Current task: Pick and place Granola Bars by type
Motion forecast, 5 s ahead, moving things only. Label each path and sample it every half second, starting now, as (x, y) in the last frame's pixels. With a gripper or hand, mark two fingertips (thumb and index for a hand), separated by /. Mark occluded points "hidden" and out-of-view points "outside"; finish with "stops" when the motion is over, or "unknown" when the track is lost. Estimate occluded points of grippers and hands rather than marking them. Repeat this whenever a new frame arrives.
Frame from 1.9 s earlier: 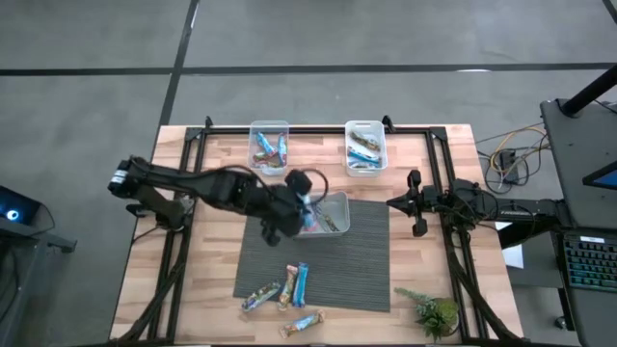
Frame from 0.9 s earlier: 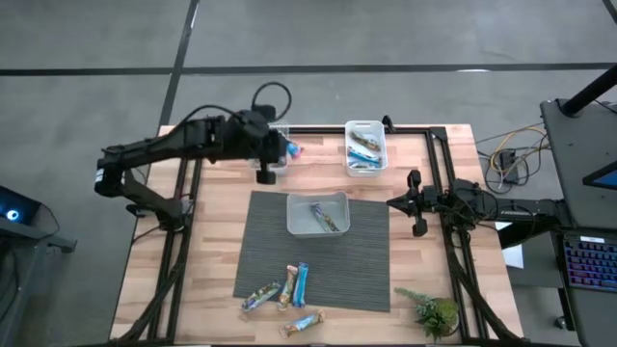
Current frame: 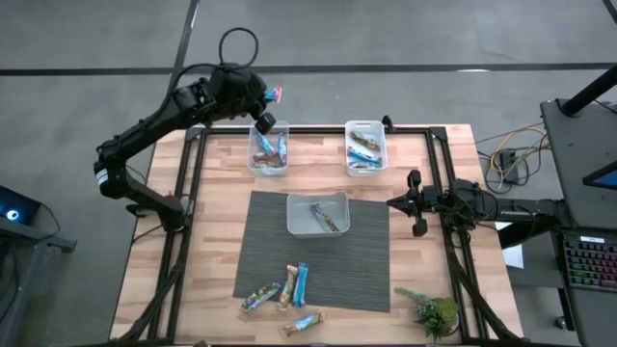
blue granola bar: (266, 96) (267, 96) (269, 116) (268, 129) (267, 139) (267, 142) (268, 143) (267, 143) (267, 143) (275, 150) (276, 150)
human hand: outside outside outside outside (229, 345)/(209, 343) (242, 345)/(222, 334) (256, 343)/(239, 322) (259, 342)/(242, 320) (259, 342)/(241, 320) (260, 343)/(243, 322) (264, 345)/(244, 333)
robot's left gripper: (265, 95)/(267, 97) (269, 96)/(271, 98) (269, 111)/(271, 111) (268, 126)/(270, 126) (266, 133)/(268, 133) (271, 134)/(273, 133) (272, 135)/(274, 135) (272, 137)/(274, 136) (271, 136)/(273, 136) (268, 138)/(275, 137) (273, 143)/(276, 143)

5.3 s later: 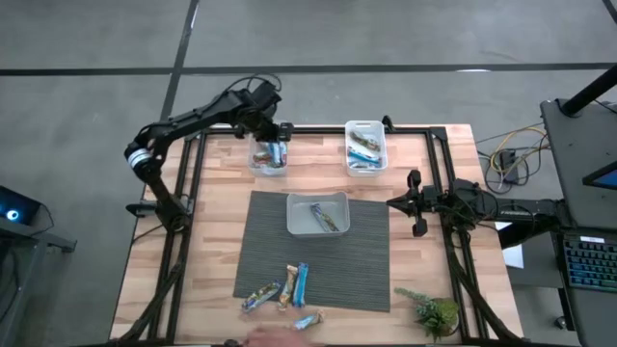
robot's left gripper: (277, 140)/(277, 140) (284, 153)/(284, 153) (287, 209)/(287, 210) (268, 263)/(268, 263) (269, 296)/(269, 296) (275, 299)/(277, 303) (259, 282)/(266, 291) (260, 286)/(267, 295) (260, 291)/(266, 300) stops

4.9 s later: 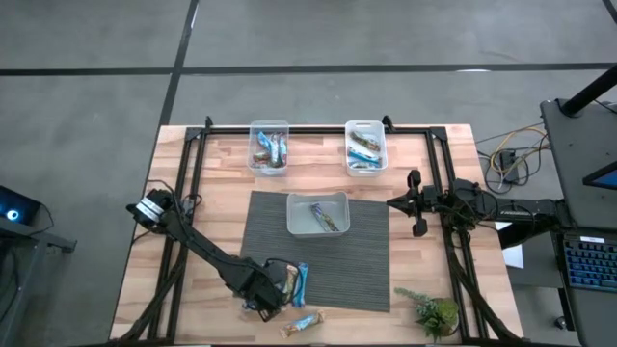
purple-green granola bar: (261, 295) (261, 296) (262, 293) (266, 276) (274, 243) (286, 218) (299, 211) (309, 207) (309, 213) stops
robot's left gripper: (262, 293)/(267, 302) (261, 296)/(264, 303) (262, 299)/(263, 302) (270, 274)/(271, 277) (275, 242)/(276, 245) (292, 210)/(294, 212) (308, 195)/(310, 195) (309, 200)/(311, 200) (309, 208)/(312, 207) (305, 209)/(308, 208) (304, 210)/(310, 209)

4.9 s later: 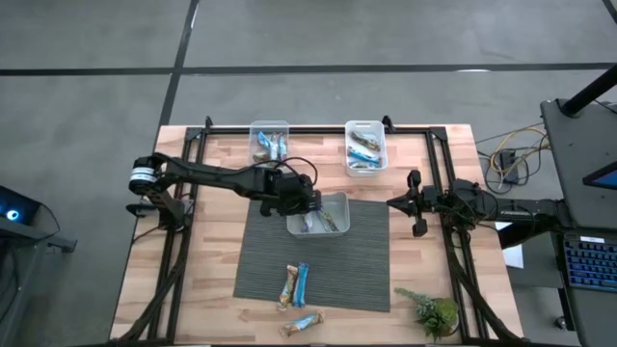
robot's left gripper: (304, 210)/(310, 209) (304, 211)/(310, 210) (312, 217)/(312, 217) (312, 256)/(312, 256) (300, 288)/(300, 288) (296, 297)/(296, 297) (298, 294)/(298, 294) (297, 292)/(297, 292) (295, 290)/(298, 293) (292, 286)/(301, 293) (286, 282)/(297, 286)

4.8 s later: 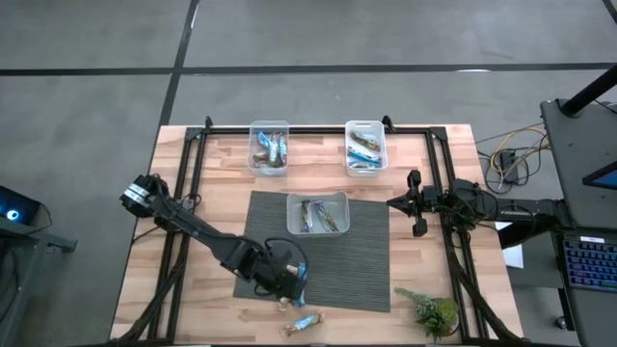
brown granola bar: (287, 287) (287, 287) (287, 287) (287, 287) (287, 287) (287, 287) (288, 287) (288, 287) (298, 276) (314, 256) (330, 223)
robot's left gripper: (286, 284)/(297, 290) (291, 284)/(303, 289) (284, 285)/(296, 289) (282, 283)/(295, 287) (282, 282)/(294, 286) (281, 282)/(293, 285) (282, 281)/(294, 284) (287, 283)/(290, 284) (291, 282)/(293, 283) (312, 251)/(314, 252) (333, 216)/(335, 217)

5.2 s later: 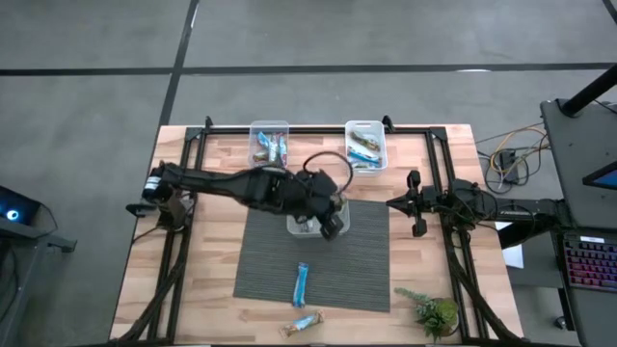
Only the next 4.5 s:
brown granola bar: (336, 208) (346, 164) (353, 140) (359, 130) (364, 129) (368, 133) (367, 133) (367, 134) (367, 141) (367, 147)
robot's left gripper: (336, 202)/(338, 204) (341, 169)/(343, 170) (347, 127)/(348, 128) (359, 123)/(360, 123) (364, 121)/(366, 122) (367, 125)/(368, 127) (366, 123)/(367, 125) (366, 124)/(367, 125) (365, 127)/(368, 131) (364, 126)/(368, 132)

